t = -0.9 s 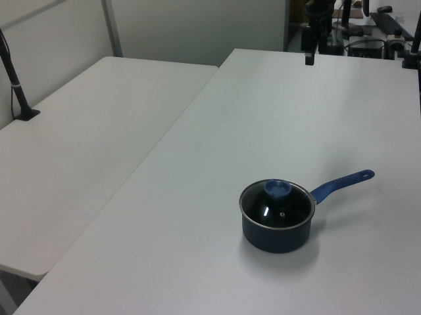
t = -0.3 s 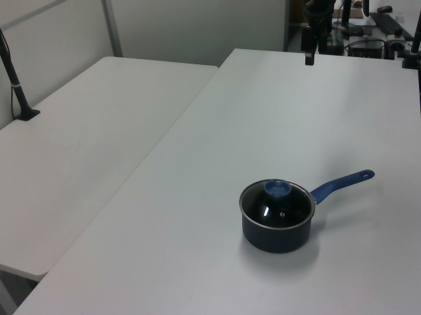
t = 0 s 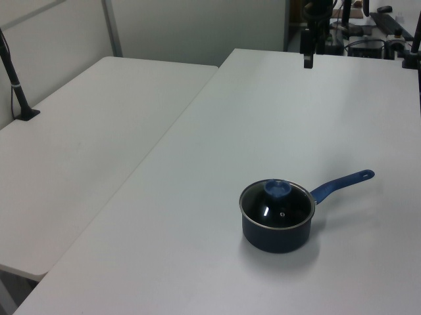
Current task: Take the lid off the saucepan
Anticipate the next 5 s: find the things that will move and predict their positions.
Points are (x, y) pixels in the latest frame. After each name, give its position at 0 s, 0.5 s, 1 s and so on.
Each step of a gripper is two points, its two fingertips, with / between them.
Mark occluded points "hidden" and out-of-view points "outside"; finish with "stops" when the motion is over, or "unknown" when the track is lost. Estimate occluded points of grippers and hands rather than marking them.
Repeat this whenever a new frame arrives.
glass lid with blue knob: (277, 203) (277, 203) (277, 203) (277, 203) (277, 203) (277, 204) (280, 204) (279, 176) (280, 144) (295, 139) (293, 145)
gripper: (320, 55)/(309, 68) (302, 93)/(299, 110) (287, 152)/(288, 173) (279, 174)/(279, 197) (273, 181)/(272, 199) (274, 183)/(274, 204) (277, 188)/(277, 203) (282, 161)/(282, 175) (281, 129)/(279, 140) (297, 125)/(294, 135) (295, 128)/(291, 139)

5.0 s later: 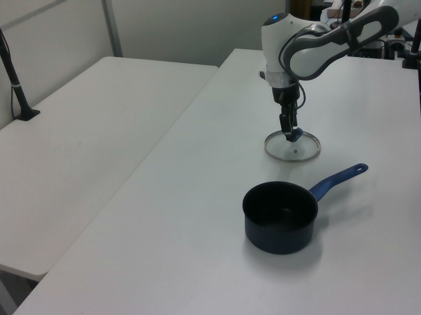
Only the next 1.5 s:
gripper: (295, 128)/(292, 140) (291, 108)/(285, 124) (308, 65)/(298, 79) unknown

